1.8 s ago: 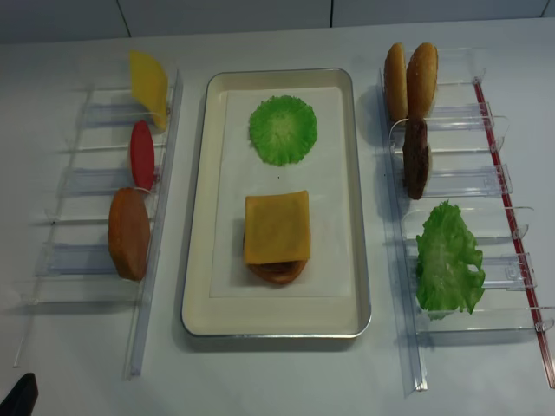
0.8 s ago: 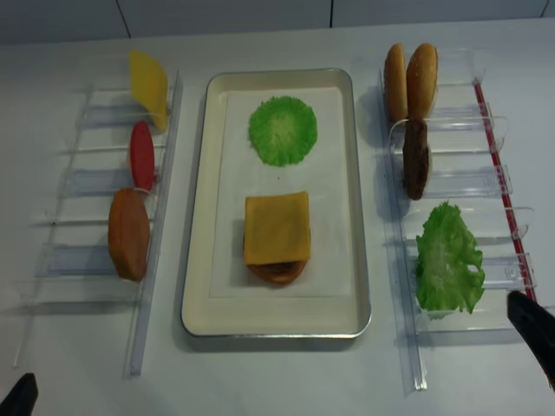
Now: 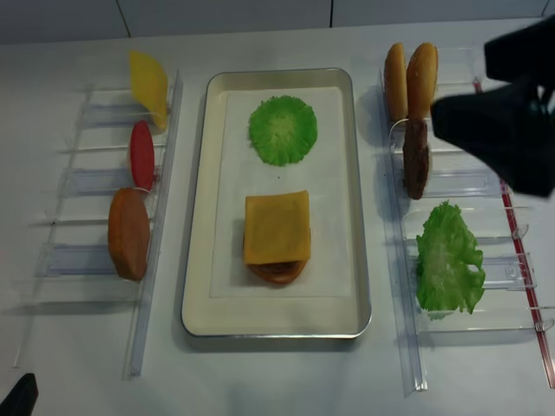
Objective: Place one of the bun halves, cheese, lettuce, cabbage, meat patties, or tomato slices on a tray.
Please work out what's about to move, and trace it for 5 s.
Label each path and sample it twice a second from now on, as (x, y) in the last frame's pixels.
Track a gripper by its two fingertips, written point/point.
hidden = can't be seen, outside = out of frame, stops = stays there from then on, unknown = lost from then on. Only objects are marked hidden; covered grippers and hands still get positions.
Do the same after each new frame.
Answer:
sesame bun top: (395, 82) (395, 82) (395, 82) (395, 82) (395, 82) (395, 82) (394, 79) (391, 70) (389, 61) (390, 32) (416, 11)
right gripper: (434, 117)/(487, 59) outside outside outside (370, 49)/(411, 43) (376, 66)/(410, 62) (380, 65)/(404, 63) (379, 55)/(401, 53) (378, 45)/(398, 43) outside outside

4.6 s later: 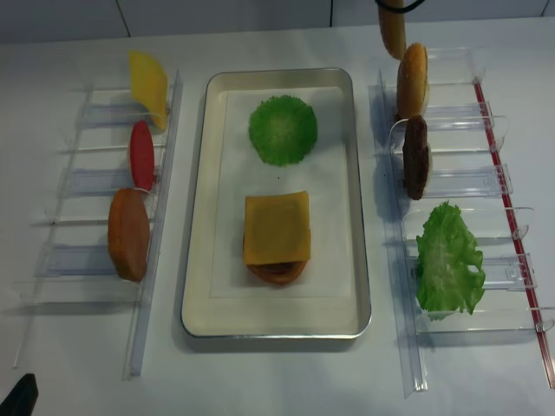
sesame bun top: (391, 19) (422, 9) (448, 149) (395, 158) (342, 167) (288, 176) (278, 191) (272, 206) (273, 214) stops
right gripper: outside outside (438, 120)/(442, 104) (391, 127)/(396, 120) (343, 134)/(350, 135) (296, 141)/(304, 151) (285, 156)/(295, 166) (278, 171)/(288, 181) (278, 179)/(289, 189) stops

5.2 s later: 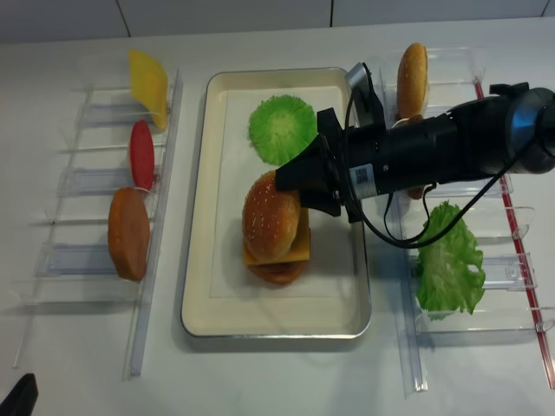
sesame bun top: (271, 217) (282, 226) (280, 220) (279, 223) (278, 221) (277, 221) (277, 221) (277, 221) (277, 221) (277, 221) (277, 215)
right gripper: (276, 180)/(288, 192) (278, 192)/(296, 214) (277, 179)/(294, 202) (279, 189)/(302, 204) (284, 185)/(311, 186) (308, 145)/(339, 134) (357, 73)/(393, 54) (410, 45)/(451, 20) (485, 125)/(503, 86) (539, 261)/(551, 247) outside

